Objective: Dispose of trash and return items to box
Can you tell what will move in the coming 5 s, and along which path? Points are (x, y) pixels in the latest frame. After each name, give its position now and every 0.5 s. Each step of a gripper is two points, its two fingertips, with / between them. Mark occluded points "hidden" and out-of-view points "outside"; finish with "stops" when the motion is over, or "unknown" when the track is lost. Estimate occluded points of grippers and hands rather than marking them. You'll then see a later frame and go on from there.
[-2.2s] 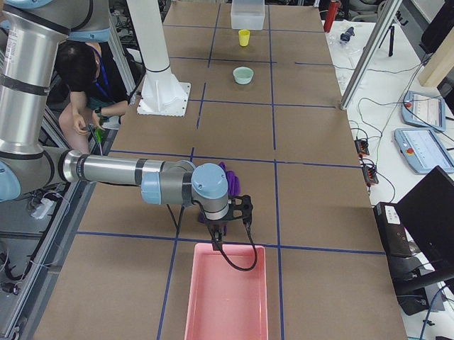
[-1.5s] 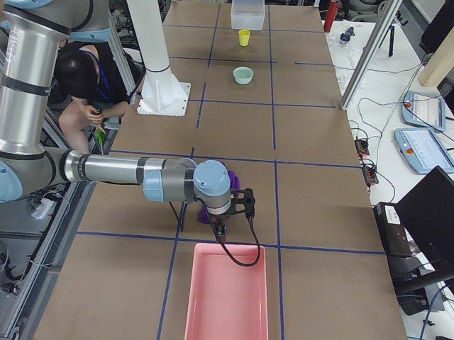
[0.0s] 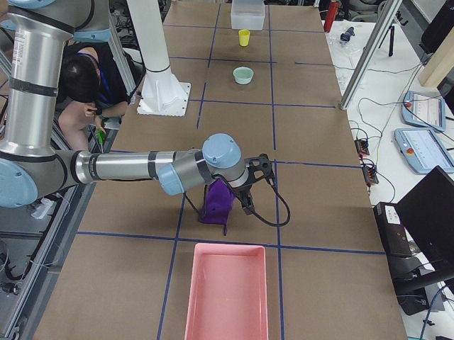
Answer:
yellow cup: (244, 38) (244, 38) (244, 38) (244, 38) (244, 38) (245, 27) (254, 8) (259, 4) (261, 6) (259, 11) (258, 15)
robot's left gripper: (271, 4)/(265, 8) (259, 23)/(256, 28) (250, 30)/(249, 35) (246, 31)/(245, 35) (245, 35)/(245, 35) (245, 28)/(245, 28) (255, 3)/(255, 3) outside (262, 6)/(262, 6) (259, 11)/(259, 11) (261, 8)/(257, 13)

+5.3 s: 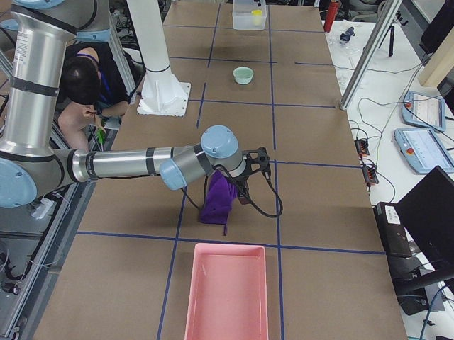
purple cloth: (220, 198) (220, 198) (220, 198) (220, 198) (220, 198) (223, 200) (231, 207) (246, 221) (255, 237) (246, 251) (238, 265)
robot's right gripper: (244, 174)/(248, 198) (242, 165)/(244, 185) (227, 169)/(230, 185) (220, 177)/(224, 190) (224, 185)/(224, 186) (231, 183)/(232, 184) (237, 189)/(237, 190) (253, 197)/(253, 197) (248, 230)/(248, 230) (231, 246)/(231, 247) (240, 230)/(245, 246)

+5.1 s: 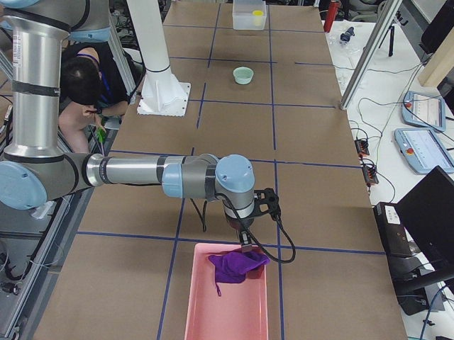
mint green bowl: (243, 75) (243, 75) (243, 75) (243, 75) (244, 76) (245, 73) (252, 52) (263, 22) (264, 8) (255, 4) (245, 3)
robot's left gripper: outside/(264, 3) (262, 17)/(260, 22) (253, 44)/(253, 48) (244, 63)/(246, 68) (242, 69)/(244, 73) (243, 70)/(243, 70) (255, 51)/(255, 51) (266, 16)/(266, 16) outside (254, 2)/(254, 2) (249, 1)/(248, 1)

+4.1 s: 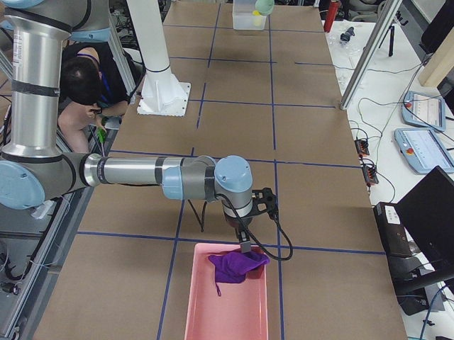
mint green bowl: (265, 6) (252, 4) (245, 4) (247, 8) (248, 12) stops
robot's left gripper: outside (252, 1)/(252, 2) (249, 1)/(248, 2) outside/(246, 4) outside outside/(243, 2) outside/(237, 4) outside outside stops
robot's right gripper: (239, 222)/(246, 248) (239, 223)/(246, 248) (239, 224)/(246, 249) (238, 224)/(245, 249) (232, 225)/(238, 251) (226, 229)/(230, 255) (220, 230)/(224, 256) (215, 232)/(219, 259) (214, 232)/(218, 258) (216, 227)/(220, 253) (216, 227)/(220, 252)

